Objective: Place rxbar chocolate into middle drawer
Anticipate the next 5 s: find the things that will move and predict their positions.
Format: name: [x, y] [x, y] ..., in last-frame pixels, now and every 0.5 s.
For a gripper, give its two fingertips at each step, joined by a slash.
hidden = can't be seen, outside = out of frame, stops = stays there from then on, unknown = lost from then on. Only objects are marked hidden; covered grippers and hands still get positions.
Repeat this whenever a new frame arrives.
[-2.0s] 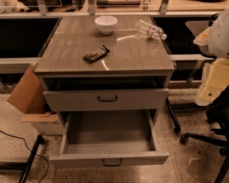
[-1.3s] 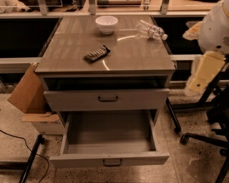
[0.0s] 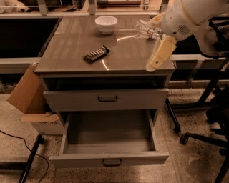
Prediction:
robot gripper with yellow fingers: [150, 69]/[148, 23] [132, 64]/[130, 25] [116, 64]/[113, 30] [116, 63]/[113, 30] [114, 61]/[112, 30] [110, 60]/[111, 30] [102, 60]/[108, 31] [96, 61]/[108, 36] [92, 63]/[106, 41] [90, 64]/[103, 44] [89, 64]/[100, 48]

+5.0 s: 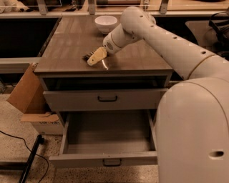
black rxbar chocolate bar: [96, 54] [96, 54] [97, 53] [97, 52] [98, 51] [98, 51] [97, 51] [99, 35] [98, 34] [97, 43] [102, 64]
robot gripper with yellow fingers: [89, 64]/[100, 48] [91, 61]/[97, 50] [92, 59]/[95, 51] [92, 58]/[95, 51] [93, 57]/[95, 52] [93, 57]/[95, 52] [93, 57]/[95, 52] [97, 42]/[100, 34] [97, 42]/[101, 32] [97, 51]/[101, 40] [100, 72]/[104, 60]

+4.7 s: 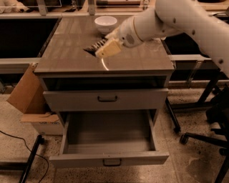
black rxbar chocolate bar: [98, 48] [104, 72] [108, 84] [112, 95] [117, 110] [121, 120] [123, 126] [123, 129] [122, 129] stops
robot gripper with yellow fingers: [98, 55]/[102, 44] [102, 80]/[106, 68] [105, 93]/[109, 81] [110, 103]/[114, 91] [115, 118]/[120, 105] [118, 129]/[123, 116] [120, 134]/[125, 121] [121, 137]/[126, 125] [119, 137]/[124, 125] [118, 135]/[124, 125] [118, 134]/[125, 123]

